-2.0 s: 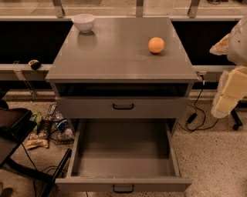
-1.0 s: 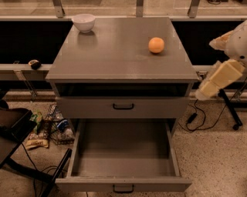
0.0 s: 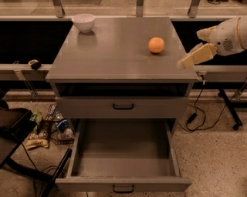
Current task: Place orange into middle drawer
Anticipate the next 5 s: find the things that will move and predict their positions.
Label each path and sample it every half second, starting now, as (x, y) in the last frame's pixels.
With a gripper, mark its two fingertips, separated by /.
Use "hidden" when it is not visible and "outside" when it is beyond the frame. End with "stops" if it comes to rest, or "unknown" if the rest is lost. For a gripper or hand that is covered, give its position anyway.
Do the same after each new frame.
robot gripper with yellow fingers: (180, 65)/(198, 34) (170, 63)/(188, 33) (152, 53)/(170, 26) (146, 51)/(163, 26) (139, 49)/(156, 26) (143, 49)/(162, 28) (148, 48)/(167, 29) (149, 49)/(165, 34) (151, 47)/(157, 40) (151, 47)/(157, 40) (154, 42)/(159, 35)

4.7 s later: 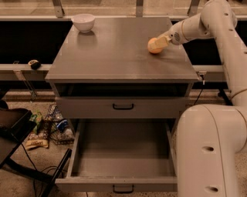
orange: (156, 45) (160, 38) (177, 27) (202, 14) (203, 34) (192, 71) (181, 108) (175, 115) (156, 136) (140, 151) (134, 154)
robot gripper with yellow fingers: (151, 47)/(157, 40) (155, 40)/(160, 33) (172, 30)/(177, 21) (196, 18)/(201, 7) (196, 39)/(202, 26) (186, 76)/(192, 62) (175, 113)/(183, 98) (169, 120)/(177, 105) (152, 141)/(158, 127) (136, 156)/(141, 143) (130, 159)/(134, 147)

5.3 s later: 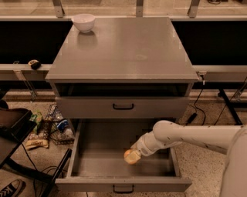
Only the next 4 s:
orange: (131, 157) (129, 159) (129, 161) (129, 161) (129, 160) (133, 164) (134, 163) (133, 164) (133, 165)
robot gripper with yellow fingers: (127, 160)/(130, 150) (126, 162)/(129, 153) (125, 164)/(129, 155) (124, 164)/(129, 154) (125, 163)/(129, 154) (122, 172)/(135, 147) (124, 175)/(139, 143) (129, 186)/(141, 154) (133, 195)/(144, 165)

